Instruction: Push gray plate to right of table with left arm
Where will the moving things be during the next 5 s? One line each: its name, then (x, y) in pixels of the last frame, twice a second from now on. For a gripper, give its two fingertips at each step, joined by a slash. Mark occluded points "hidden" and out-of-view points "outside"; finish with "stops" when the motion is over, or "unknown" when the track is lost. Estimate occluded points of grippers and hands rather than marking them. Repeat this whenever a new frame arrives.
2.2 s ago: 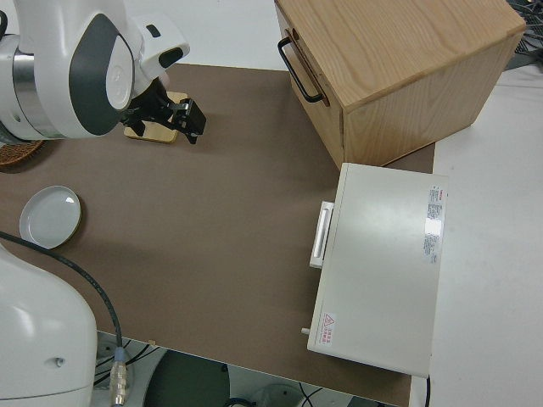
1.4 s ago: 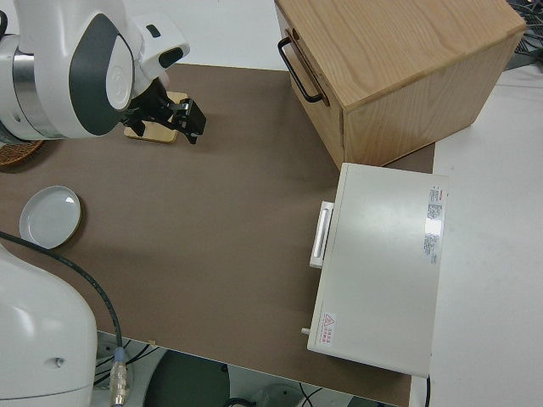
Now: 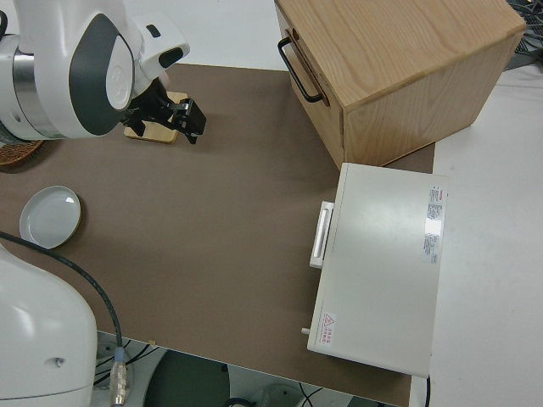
gray plate: (50, 217) (50, 217) (50, 217) (50, 217) (50, 217) (51, 217) (61, 220) (72, 223) (90, 226) (110, 230) (129, 234)
left gripper: outside outside outside (19, 207)/(2, 212) (24, 216)/(14, 218) (29, 225)/(25, 225) (39, 227)/(35, 227) (48, 228)/(44, 228) (64, 233)/(61, 233) (84, 238)/(81, 239) (102, 243)/(99, 244)

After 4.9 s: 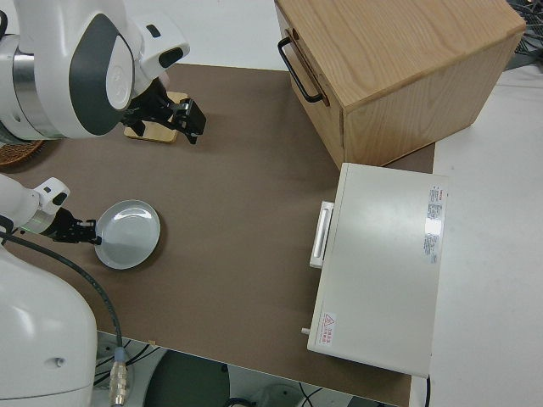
gray plate: (127, 234) (143, 237) (159, 239) (173, 242) stops
left gripper: (100, 242)/(97, 243) (116, 245)/(112, 246) (131, 248)/(128, 249) (145, 250)/(140, 252) (152, 251)/(136, 255) (148, 246)/(120, 251) (104, 216)/(78, 221) (59, 187)/(36, 192) (20, 161)/(0, 166) outside outside

